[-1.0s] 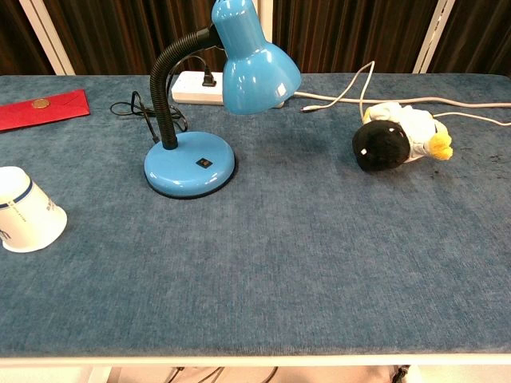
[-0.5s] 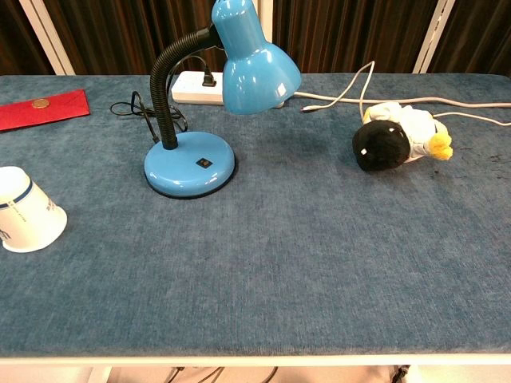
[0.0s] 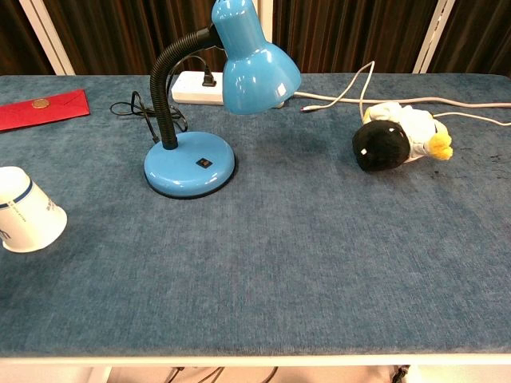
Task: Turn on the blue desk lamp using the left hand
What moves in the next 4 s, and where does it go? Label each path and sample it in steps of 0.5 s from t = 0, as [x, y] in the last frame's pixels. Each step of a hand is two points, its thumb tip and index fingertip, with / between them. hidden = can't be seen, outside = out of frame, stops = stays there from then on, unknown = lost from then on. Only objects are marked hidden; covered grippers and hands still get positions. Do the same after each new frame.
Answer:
left robot hand: outside [101, 240]/[157, 168] [159, 233]/[199, 176] [168, 216]/[207, 164] [170, 212]/[205, 158] [172, 217]/[208, 164] [174, 219]/[209, 166] [179, 210]/[214, 160] outside

